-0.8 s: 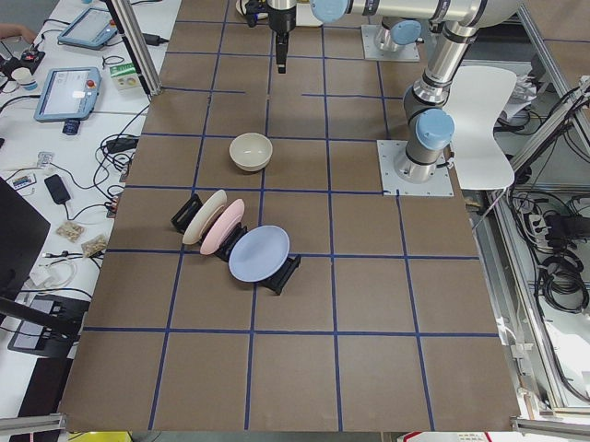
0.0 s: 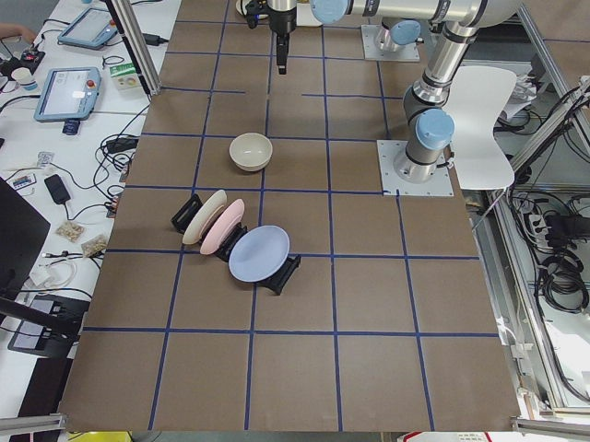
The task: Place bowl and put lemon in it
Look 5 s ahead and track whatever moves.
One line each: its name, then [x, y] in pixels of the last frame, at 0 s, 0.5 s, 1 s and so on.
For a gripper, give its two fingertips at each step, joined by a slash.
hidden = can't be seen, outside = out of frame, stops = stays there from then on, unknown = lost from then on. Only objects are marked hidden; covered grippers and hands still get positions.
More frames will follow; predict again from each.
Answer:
cream bowl: [251, 152] [251, 152] [251, 152] [251, 152] [251, 147] [251, 134] [255, 115] [262, 90] [265, 81] stops
right gripper: [282, 75]/[282, 71] [265, 118]/[265, 113] [249, 159]/[250, 154] [247, 171]/[247, 166] [246, 171]/[247, 167] [247, 156]/[248, 153] [252, 134]/[253, 131] [261, 104]/[262, 102] [265, 93]/[265, 90] stops

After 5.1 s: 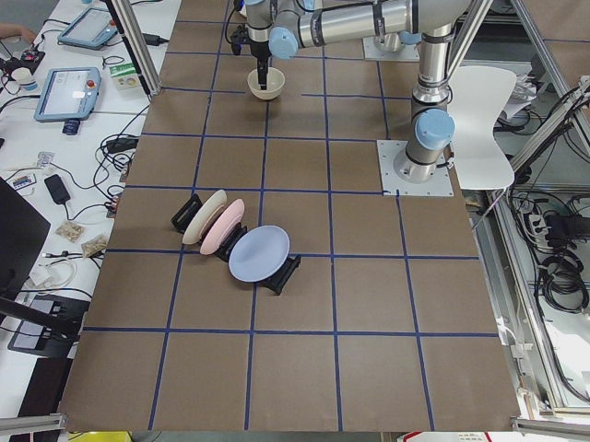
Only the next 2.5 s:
right gripper: [263, 90]/[264, 86] [277, 74]/[277, 70] stops
left gripper: outside [265, 86]/[265, 75] [267, 81]/[267, 71] [269, 76]/[269, 66] [275, 48]/[275, 41] [279, 27]/[279, 21]

